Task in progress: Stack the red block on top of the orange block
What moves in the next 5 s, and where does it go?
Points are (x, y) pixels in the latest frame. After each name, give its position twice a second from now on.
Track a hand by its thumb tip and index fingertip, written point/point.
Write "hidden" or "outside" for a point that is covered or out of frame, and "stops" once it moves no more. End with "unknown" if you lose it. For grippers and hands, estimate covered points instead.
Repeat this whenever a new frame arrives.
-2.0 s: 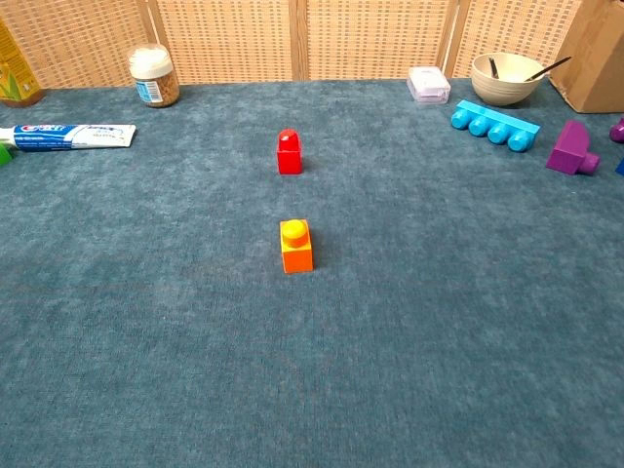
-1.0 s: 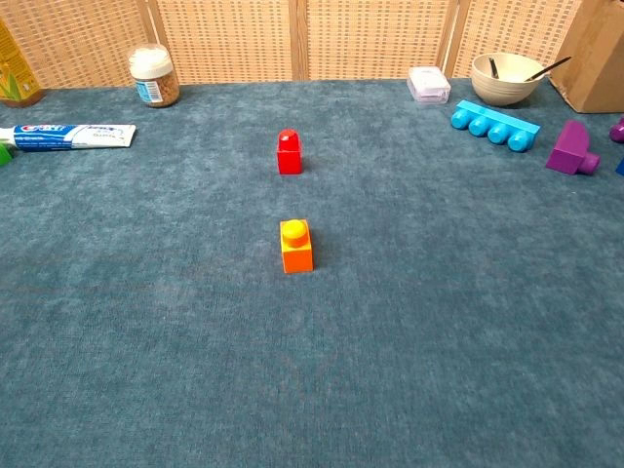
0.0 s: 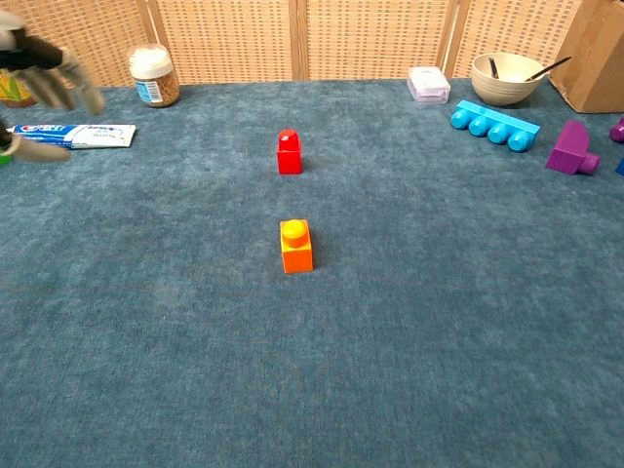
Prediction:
red block: (290, 154) (290, 154) (290, 154) (290, 154) (290, 154) (290, 154) (289, 155) (287, 154) (291, 140) (244, 132) (250, 129)
five-fingered robot hand: (67, 155)/(99, 110) (170, 137)/(192, 95) (235, 134)/(250, 96) (276, 147)/(289, 111) (283, 160)/(294, 126) (284, 167)/(295, 134) (288, 167)/(295, 138) (288, 165)/(294, 137) (292, 153)/(297, 123) (244, 145)/(251, 113) (247, 143)/(258, 109)

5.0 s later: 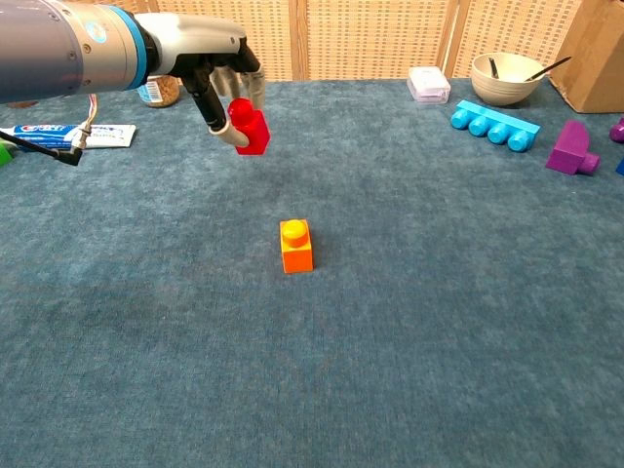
red block: (250, 129) (263, 148) (253, 170) (255, 171) (264, 183) (261, 188) (265, 194) (273, 206) (278, 211) stops
five-fingered robot hand: (247, 143)/(258, 109) (255, 164)/(276, 132) (243, 185)/(266, 154) (246, 187)/(268, 154) (256, 199)/(276, 166) (254, 204)/(275, 169) (259, 211)/(280, 175) (268, 222)/(286, 187) (275, 228)/(291, 191) (280, 228)/(294, 194) (277, 232)/(293, 197)

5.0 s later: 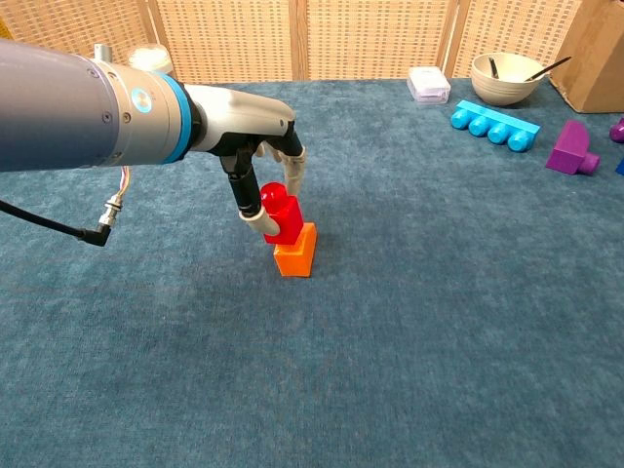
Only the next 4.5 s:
five-fingered robot hand: (277, 232)/(293, 197) (277, 235)/(295, 200) (276, 238)/(294, 204) (275, 242)/(293, 208) (278, 235)/(299, 205) (272, 220)/(310, 169) (196, 175)/(234, 125) (74, 161)/(108, 108) outside outside

